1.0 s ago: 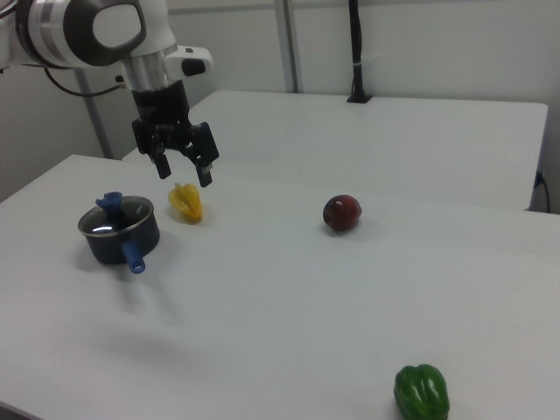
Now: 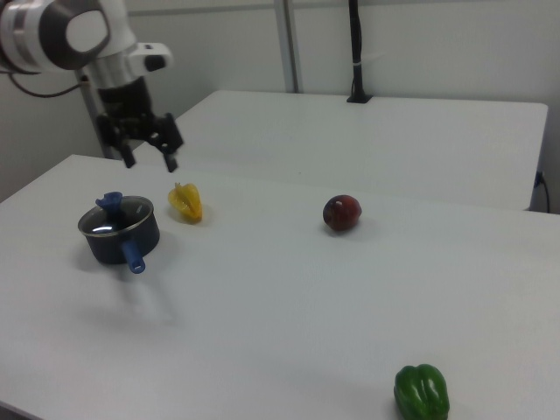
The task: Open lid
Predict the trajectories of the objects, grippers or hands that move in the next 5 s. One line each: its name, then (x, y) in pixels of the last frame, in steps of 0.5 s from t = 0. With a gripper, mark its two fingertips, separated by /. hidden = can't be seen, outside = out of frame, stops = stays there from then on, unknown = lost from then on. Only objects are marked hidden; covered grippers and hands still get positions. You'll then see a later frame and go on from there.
glass lid with blue knob: (116, 215) (116, 215) (116, 215) (116, 215) (116, 215) (116, 215) (116, 215) (117, 215) (117, 207) (135, 201) (194, 222)
gripper: (173, 170)/(134, 166) (127, 174)/(92, 170) (113, 190)/(81, 185) (125, 200)/(97, 195) (122, 201)/(94, 196) (122, 206)/(97, 202) (121, 206)/(101, 203) (120, 204)/(103, 201) (118, 195)/(101, 192) (133, 178)/(117, 173) (201, 193)/(188, 185)

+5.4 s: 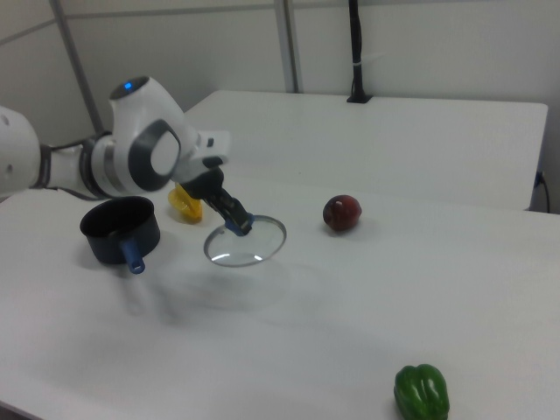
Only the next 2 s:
glass lid with blue knob: (245, 241) (257, 262) (263, 274) stops
gripper: (248, 230)/(233, 220) (261, 257)/(246, 245) (268, 267)/(252, 255) (270, 266)/(247, 249) (265, 222)/(241, 208)

